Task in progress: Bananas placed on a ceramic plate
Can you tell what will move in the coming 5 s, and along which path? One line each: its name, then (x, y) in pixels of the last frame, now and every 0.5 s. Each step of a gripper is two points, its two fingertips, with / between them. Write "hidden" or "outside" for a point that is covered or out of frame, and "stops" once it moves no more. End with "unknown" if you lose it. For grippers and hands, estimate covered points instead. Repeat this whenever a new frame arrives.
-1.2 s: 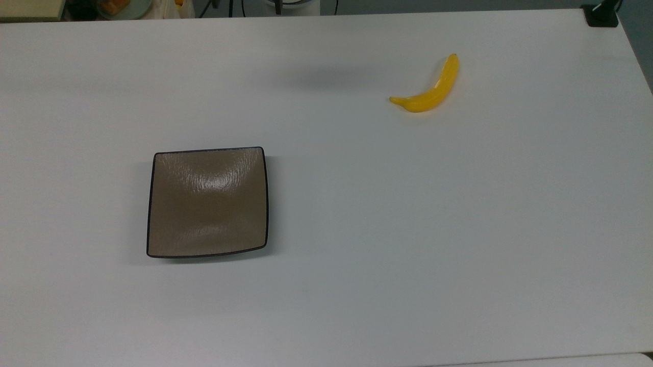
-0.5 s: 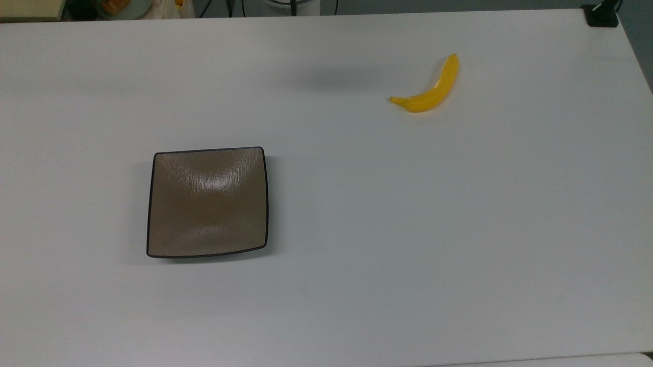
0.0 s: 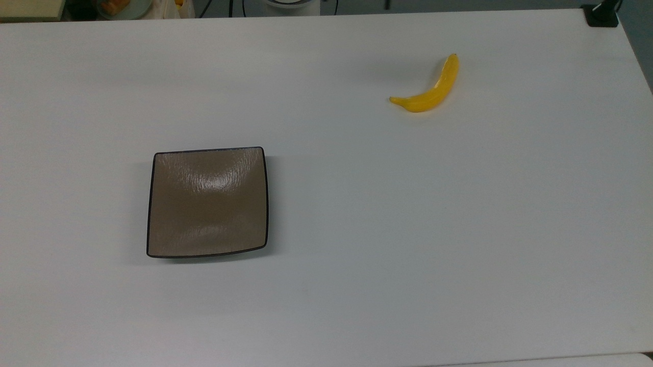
yellow banana: (434, 92) (434, 92) (434, 92) (434, 92) (434, 92) (434, 92) (434, 92) (433, 92) (432, 92) (433, 89) (422, 79)
gripper: outside/(388, 6) outside/(467, 14) (433, 32)/(475, 50) (428, 50)/(465, 68) (425, 68)/(461, 86) (425, 76)/(460, 93) (426, 80)/(457, 95) (434, 87)/(448, 94) (434, 88)/(446, 94) (436, 87)/(450, 93) (423, 76)/(439, 82)

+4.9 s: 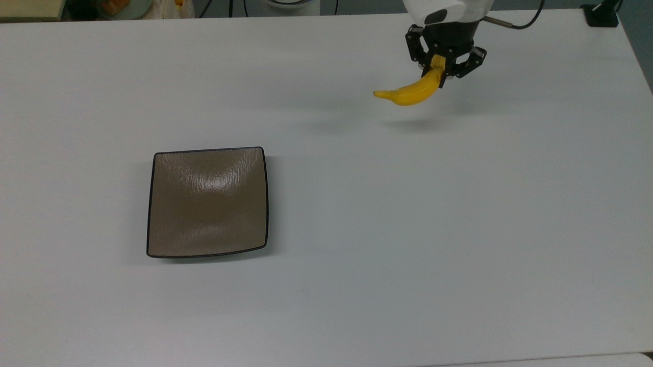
yellow banana: (423, 81) (378, 78) (314, 80) (250, 106) (223, 157) (209, 194) (203, 206) (208, 209) (216, 205) (206, 203) (206, 203)
gripper: (425, 77)/(440, 83) (398, 65)/(415, 68) (319, 69)/(339, 69) (254, 93)/(274, 93) (229, 148)/(248, 149) (212, 184)/(229, 186) (210, 198)/(226, 200) (212, 200)/(232, 203) (199, 196)/(242, 202) (182, 120)/(233, 127) outside

